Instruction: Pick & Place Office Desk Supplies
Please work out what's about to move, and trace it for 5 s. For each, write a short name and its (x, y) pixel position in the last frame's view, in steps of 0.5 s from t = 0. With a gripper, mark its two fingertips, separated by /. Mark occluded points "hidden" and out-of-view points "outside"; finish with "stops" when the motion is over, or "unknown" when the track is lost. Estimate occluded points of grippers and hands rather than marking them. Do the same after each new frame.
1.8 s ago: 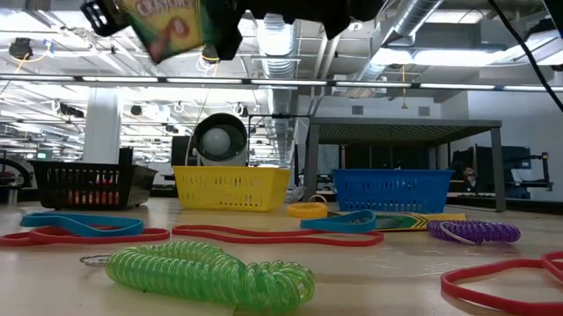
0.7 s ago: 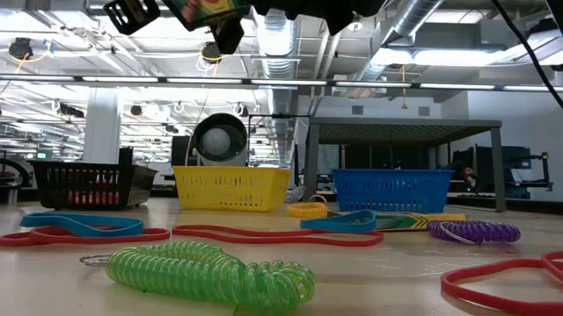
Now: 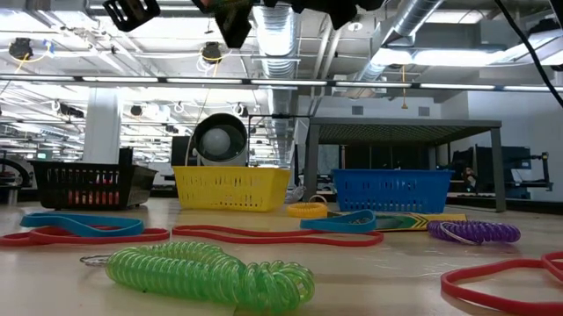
Crayola crayon box: (222, 0) (269, 15) (364, 74) (377, 113) (390, 152) (390, 162) (390, 174) hidden hidden hidden hidden
robot's left gripper: outside outside (197, 22)/(192, 4) (200, 36)/(196, 19) (199, 34)/(195, 17) (199, 35)/(194, 18) (199, 36)/(194, 20) (199, 36)/(194, 20) (195, 30)/(189, 11) (210, 24)/outside (213, 7)/outside
robot's right gripper: outside (262, 8)/(262, 11) (348, 77)/(349, 79) (370, 124)/(370, 125) (371, 162)/(371, 162) (371, 167)/(372, 167) (374, 168)/(376, 168) (370, 155)/(374, 158) (375, 107)/(374, 120) (397, 85)/(402, 98) (537, 48)/(540, 67)

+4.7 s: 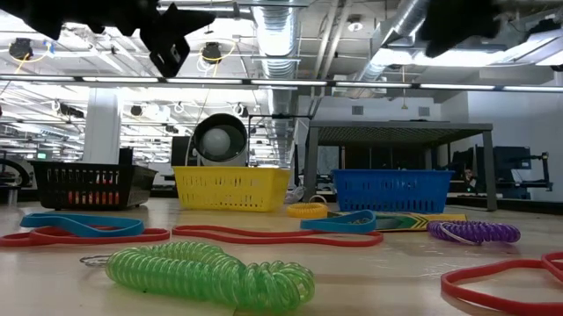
robot's left gripper: (214, 15)/outside (214, 8)/outside (217, 12)/outside (217, 12)/outside (217, 12)/outside (217, 12)/outside (219, 10)/outside (231, 14)/outside (245, 16)/outside (246, 5)/outside outside
robot's right gripper: (424, 40)/(428, 57) outside outside outside outside outside outside outside outside outside outside

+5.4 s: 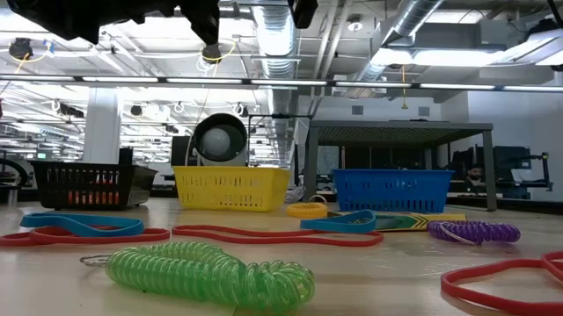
red rubber band: hidden hidden (236, 3) (224, 44) (240, 75) (242, 110) (236, 145) (227, 167) hidden hidden hidden
robot's left gripper: outside outside outside outside (258, 26)/(258, 26) (254, 84)/(254, 84) (250, 97)/(250, 97) (230, 133)/(230, 132) (229, 139)/(232, 125) (241, 108)/(240, 87) (226, 52)/(218, 28)

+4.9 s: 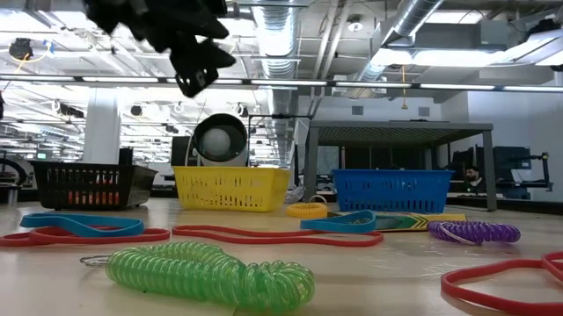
blue rubber band: (84, 224) (84, 224) (84, 224) (84, 224) (84, 225) (83, 207) (81, 185) (141, 125) (211, 111) (217, 139) (220, 148)
robot's left gripper: (233, 60)/(226, 36) (171, 41)/(160, 16) (103, 130)/(85, 107) (64, 197)/(35, 182) (73, 212)/(48, 200) (69, 233)/(54, 228) (65, 219)/(65, 219) (133, 86)/(133, 85) (209, 105)/(209, 105) (217, 132)/(217, 132) (223, 159)/(223, 158)
robot's right gripper: outside outside outside/(455, 20) outside/(455, 18) outside/(454, 18) outside/(453, 10) outside/(453, 10) outside/(453, 10) outside/(451, 2) stops

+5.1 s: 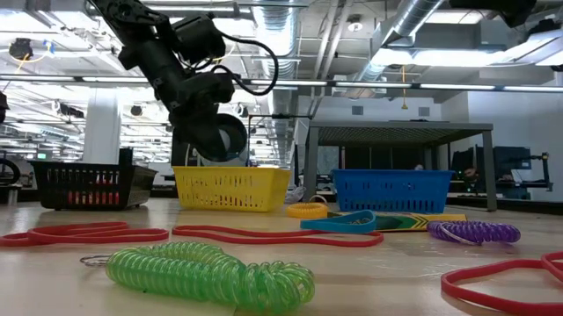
red rubber band: (81, 234) (81, 234) (81, 234) (81, 234) (81, 234) (81, 234) (81, 234) (84, 228) (89, 216) (112, 188) (211, 93)
robot's left gripper: (222, 160)/(224, 157) (224, 145)/(229, 131) (195, 17)/outside (135, 104)/(118, 79) (110, 173)/(74, 135) (123, 209)/(79, 200) (135, 207)/(86, 209) (125, 235)/(67, 244) (83, 241)/(80, 242) (151, 120)/(151, 120) (219, 22)/(219, 22)

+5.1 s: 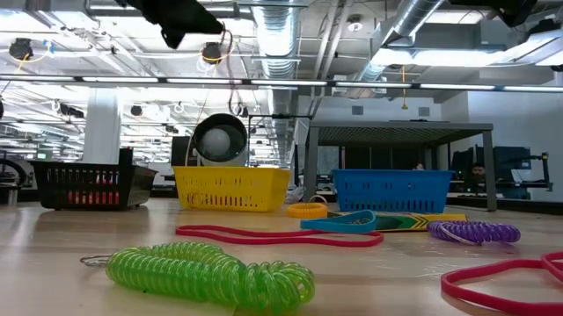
red rubber band: (230, 74) (242, 121) (241, 158) (227, 170) hidden hidden hidden hidden hidden hidden hidden
robot's left gripper: (222, 30)/(222, 29) (235, 79)/(235, 79) (236, 122)/(236, 122) (231, 151)/(231, 150) (229, 155)/(232, 147) (232, 100)/(229, 82) (210, 68)/(197, 47) (207, 125)/(187, 111) (204, 184)/(180, 182) (231, 183)/(206, 180) (222, 230)/(197, 235)

